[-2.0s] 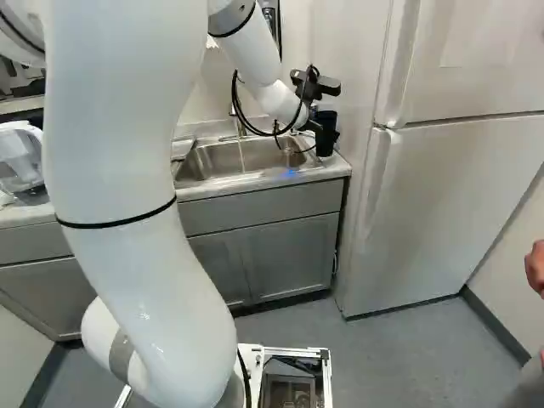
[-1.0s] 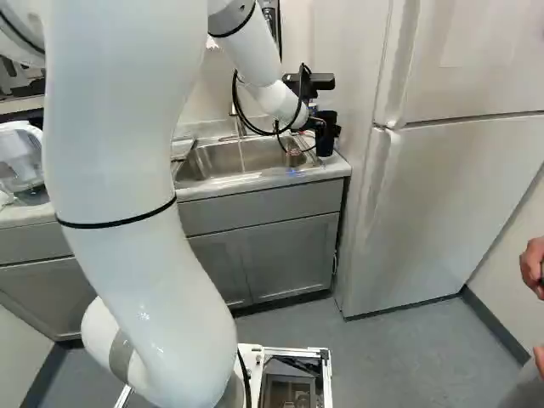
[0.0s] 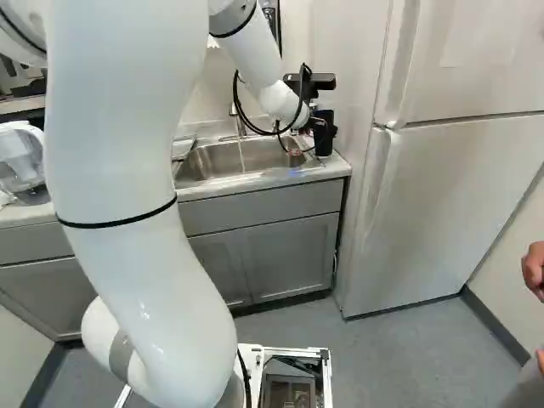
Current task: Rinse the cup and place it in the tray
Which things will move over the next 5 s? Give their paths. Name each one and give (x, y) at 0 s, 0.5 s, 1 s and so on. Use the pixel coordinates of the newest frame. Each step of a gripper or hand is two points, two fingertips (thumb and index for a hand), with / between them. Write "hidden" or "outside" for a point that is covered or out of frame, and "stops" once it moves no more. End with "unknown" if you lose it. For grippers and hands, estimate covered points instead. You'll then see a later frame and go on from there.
dark blue cup: (324, 133) (321, 132) (321, 127) (318, 119) (308, 111) (298, 113) (291, 120) (285, 127) (283, 127) (275, 132) (267, 137)
black robot gripper: (336, 131)/(315, 128) (332, 130)/(313, 128) (333, 126)/(313, 123) (330, 118)/(309, 115) (319, 111)/(298, 109) (309, 113)/(288, 111) (302, 119)/(282, 118) (296, 125)/(275, 124) (294, 125)/(274, 124) (286, 129)/(266, 128) (278, 132)/(258, 131)
human hand on the left: (542, 275)/(542, 301) (542, 272)/(540, 301) (542, 266)/(539, 288) (542, 262)/(536, 285) (534, 275)/(528, 297) (530, 290)/(528, 309) (531, 298)/(534, 317) (533, 306)/(541, 326) (519, 309)/(533, 328) (522, 309)/(535, 327) (525, 309)/(537, 326)
human hand on the right: (539, 351)/(542, 373) (538, 352)/(542, 376) (540, 348)/(542, 368) (540, 352)/(542, 370) (535, 360)/(542, 385) (535, 370)/(542, 395) (537, 379)/(542, 399) (540, 388)/(542, 403) (529, 370)/(541, 400) (532, 367)/(542, 396) (536, 365)/(542, 393)

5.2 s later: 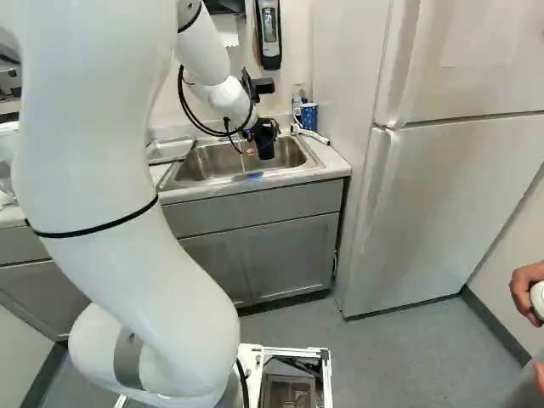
dark blue cup: (264, 139) (257, 142) (250, 143) (245, 141) stops
black robot gripper: (275, 133)/(255, 133) (269, 138)/(248, 136) (261, 138)/(240, 136) (256, 137)/(235, 136) (254, 138)/(233, 136) stops
human hand on the left: (526, 309)/(538, 326) (524, 308)/(536, 326) (519, 306)/(532, 324) (516, 306)/(529, 323) (513, 308)/(526, 324) (511, 308)/(524, 324) (511, 309)/(524, 326) (534, 322)/(521, 346) (542, 334)/(520, 362) (542, 346)/(520, 376) (528, 365)/(515, 378)
human hand on the right: (537, 364)/(542, 391) (534, 364)/(542, 395) (529, 362)/(538, 395) (526, 362)/(536, 395) (523, 363)/(535, 398) (521, 362)/(534, 400) (539, 370)/(520, 365) outside outside outside outside

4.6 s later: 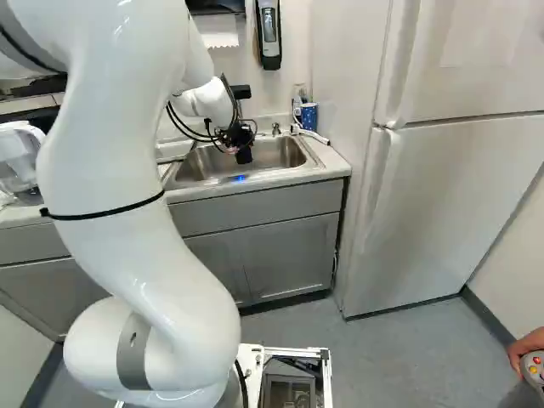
human hand on the left: (542, 349)/(520, 378) (524, 369)/(514, 378) (521, 375)/(512, 383) (522, 373)/(513, 383) (524, 375)/(513, 383) (525, 377)/(514, 384) (526, 377)/(514, 384) (527, 377)/(514, 384) (530, 378)/(512, 382) (527, 371)/(509, 379) (519, 361)/(504, 370)

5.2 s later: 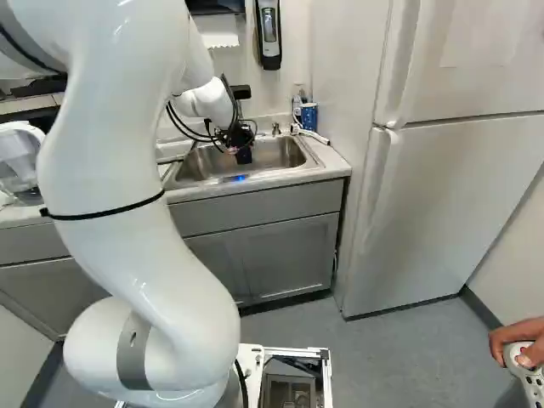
dark blue cup: (241, 144) (235, 144) (225, 144) (214, 140) (204, 133) (199, 123) (195, 115) (192, 109) (190, 105) stops
black robot gripper: (252, 137)/(231, 139) (246, 137)/(225, 140) (236, 137)/(215, 140) (225, 134)/(204, 137) (216, 127)/(194, 129) (210, 117)/(188, 120) (206, 109)/(184, 112) (203, 104)/(181, 106) (202, 99)/(179, 101) (201, 98)/(177, 98) (201, 100)/(177, 97)
human hand on the left: (518, 360)/(503, 367) (516, 361)/(501, 367) (517, 365)/(498, 367) (519, 369)/(494, 365) (520, 370)/(491, 362) (523, 369)/(496, 363) (527, 367)/(494, 361) (525, 363)/(492, 360) (519, 356)/(489, 363) (515, 352)/(496, 372) (513, 351)/(505, 377)

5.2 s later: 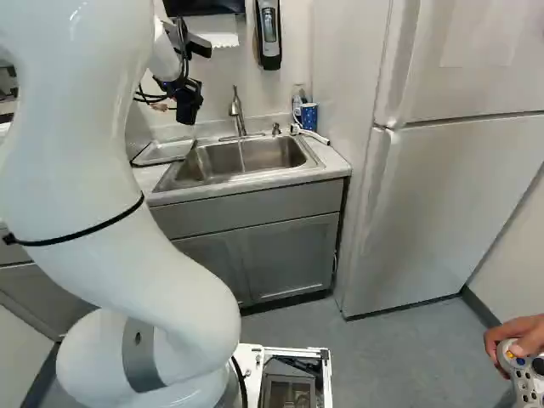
black robot gripper: (201, 101)/(178, 96) (200, 104)/(180, 93) (198, 107)/(182, 90) (196, 109)/(185, 88) (193, 110)/(188, 87) stops
human hand on the left: (512, 350)/(507, 377) (515, 351)/(511, 378) (518, 351)/(513, 376) (518, 351)/(513, 372) (517, 352)/(513, 373) (513, 348)/(513, 374) (508, 341)/(512, 374) (505, 339)/(509, 373) (504, 340)/(507, 374) (502, 338)/(506, 375) (510, 350)/(508, 375)

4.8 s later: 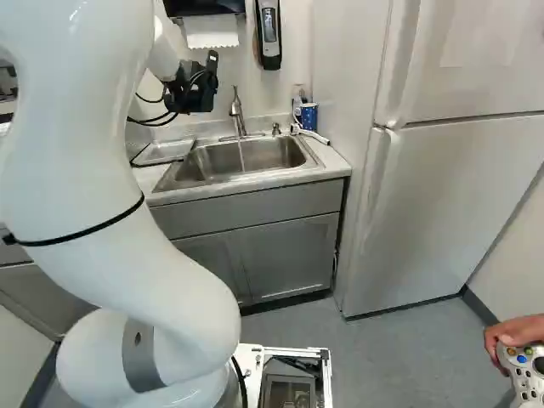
dark blue cup: (190, 99) (190, 99) (190, 100) (189, 101) (188, 102) (188, 103) (188, 103) (189, 103) (179, 100) (172, 98) (171, 102)
black robot gripper: (189, 110)/(191, 87) (192, 110)/(188, 87) (196, 109)/(185, 88) (198, 107)/(182, 90) (200, 105)/(179, 93) (201, 102)/(178, 95) (201, 100)/(177, 97) (201, 99)/(177, 98) (192, 95)/(168, 95) (184, 93)/(160, 94) (184, 97)/(160, 99)
human hand on the left: (501, 338)/(506, 375) (524, 368)/(511, 375) (527, 374)/(508, 374) (528, 369)/(508, 370) (535, 374)/(514, 374) (541, 379)/(519, 378) (541, 376)/(518, 375) (541, 372)/(518, 372) (537, 372)/(517, 372) (534, 371)/(515, 370) (534, 369)/(513, 366)

